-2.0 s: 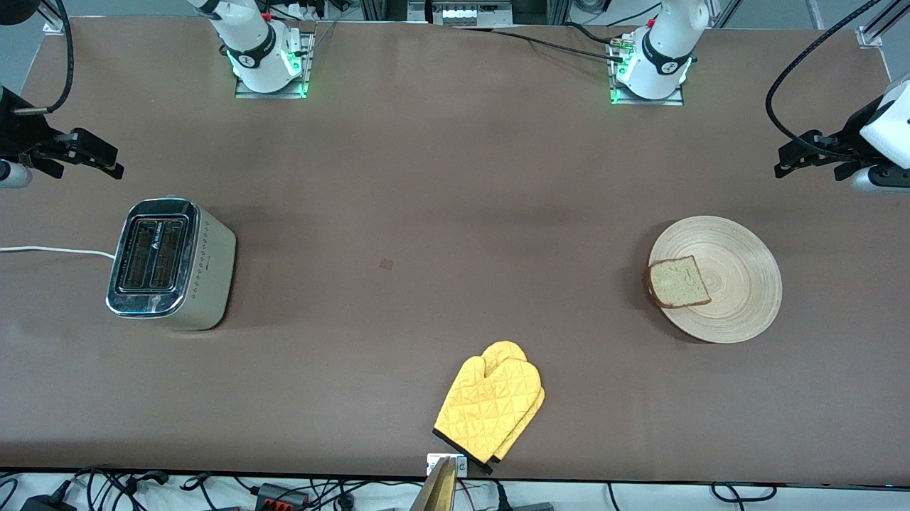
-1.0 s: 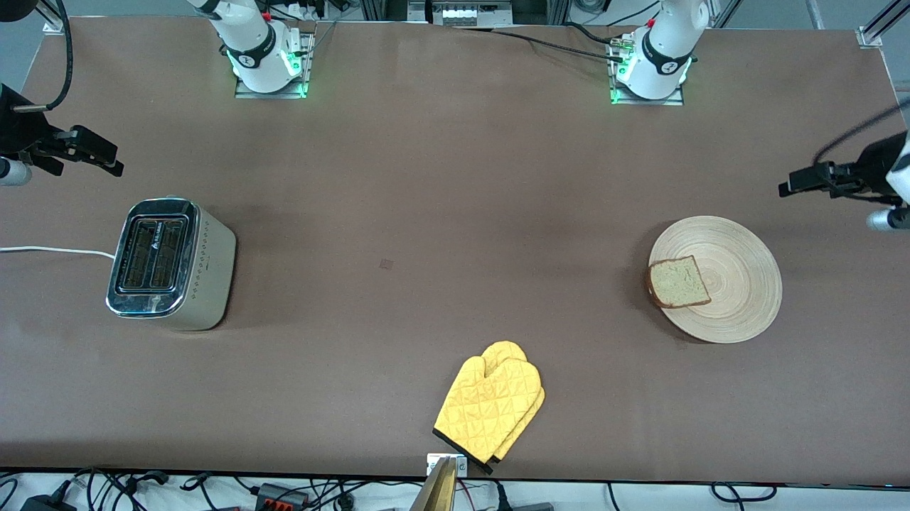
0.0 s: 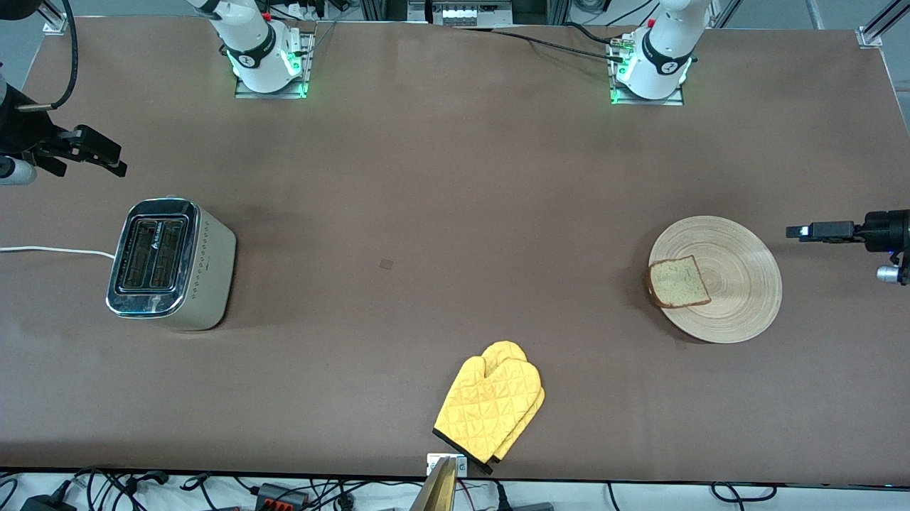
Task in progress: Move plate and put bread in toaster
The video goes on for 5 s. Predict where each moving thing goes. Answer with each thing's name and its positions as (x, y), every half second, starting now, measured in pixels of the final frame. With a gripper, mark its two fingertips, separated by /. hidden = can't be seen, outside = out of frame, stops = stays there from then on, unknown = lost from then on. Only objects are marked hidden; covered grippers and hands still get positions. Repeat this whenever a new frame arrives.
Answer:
round wooden plate: (715, 280) (715, 280) (715, 280) (713, 280) (710, 281) (706, 281) (689, 281) (652, 283) (574, 301) (475, 292) (428, 267)
slice of bread: (678, 282) (678, 282) (678, 282) (675, 283) (672, 284) (668, 285) (650, 286) (608, 285) (529, 302) (427, 295) (381, 266)
robot's left gripper: (787, 233)/(799, 237) (777, 247)/(786, 250) (772, 251)/(781, 254) (771, 260)/(778, 259) (755, 261)/(760, 260) (749, 261)/(750, 260) (737, 259)/(737, 259) (700, 265)/(700, 266) (630, 285)/(630, 285) (529, 277)/(530, 278) (480, 255)/(482, 255)
robot's right gripper: (67, 172)/(122, 173) (65, 175)/(120, 176) (65, 176)/(121, 177) (71, 180)/(127, 180) (91, 186)/(147, 183) (127, 203)/(177, 198) (149, 204)/(199, 199) (156, 207)/(203, 202) (156, 211)/(202, 207) (159, 209)/(205, 210) (154, 217)/(200, 217)

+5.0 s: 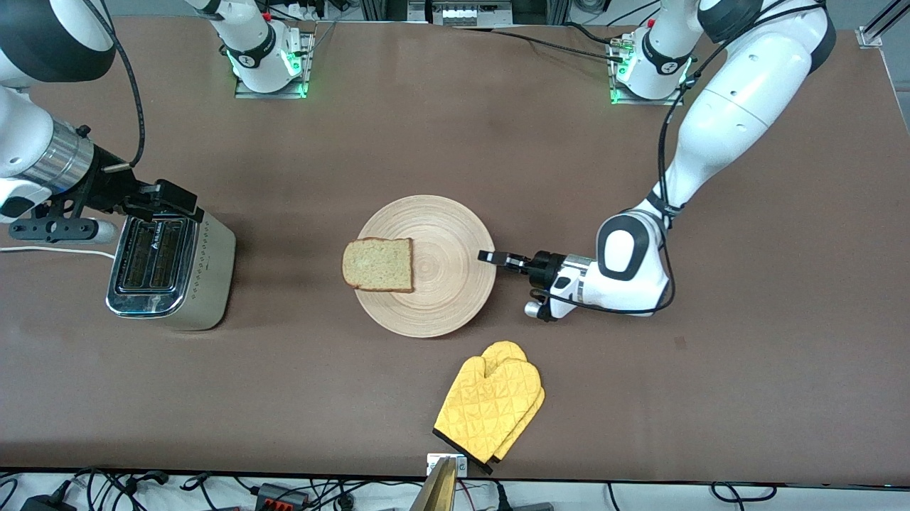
round wooden plate: (425, 265) (390, 267) (372, 272) (373, 276) stops
slice of bread: (378, 264) (345, 269) (329, 275) (330, 278) (332, 277) (333, 277) (333, 277) (333, 277) (333, 277) (335, 279) (324, 274)
robot's left gripper: (477, 255)/(479, 255) (439, 256)/(441, 256) (419, 254)/(421, 254) (421, 264)/(430, 266) (470, 279)/(479, 280) (565, 274)/(575, 277) (675, 252)/(694, 260) (759, 215)/(798, 226) (801, 191)/(863, 202) (808, 192)/(873, 191) (794, 179)/(854, 178)
robot's right gripper: (153, 218)/(199, 219) (160, 227)/(205, 228) (171, 231)/(215, 233) (205, 241)/(249, 240) (231, 265)/(271, 266) (264, 274)/(299, 279) (280, 271)/(312, 279) (289, 272)/(318, 278) (297, 273)/(318, 277) (305, 276)/(311, 277) (296, 270)/(301, 270)

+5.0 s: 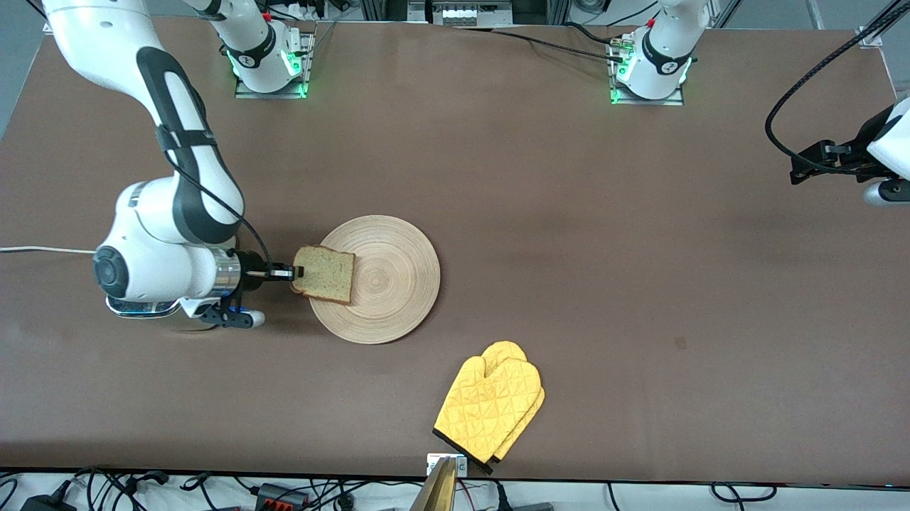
slice of bread: (323, 274) (234, 249) (134, 223) (139, 237) (143, 244) (148, 246) (156, 248) (162, 249) stops
robot's right gripper: (294, 269)/(299, 269) (201, 243)/(208, 243) (102, 216)/(111, 217) (103, 228)/(112, 229) (109, 239)/(118, 239) (115, 241)/(123, 241) (128, 249)/(136, 249) (142, 249)/(153, 250) (112, 246)/(162, 253) (77, 249)/(131, 259) (71, 255)/(126, 262)

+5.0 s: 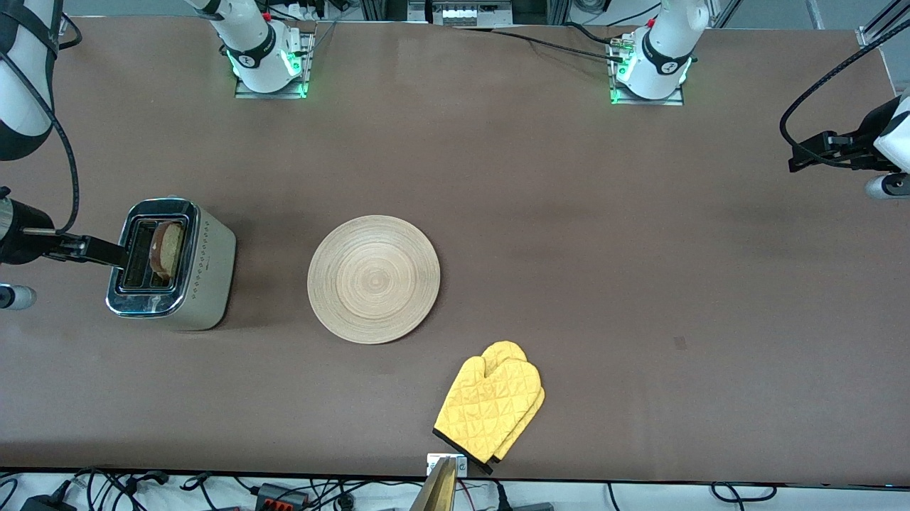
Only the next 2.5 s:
robot's right gripper: (70, 255)/(124, 263) (26, 251)/(82, 256) (37, 221)/(92, 225) (58, 189)/(111, 192) (51, 182)/(106, 185) (55, 180)/(109, 183)

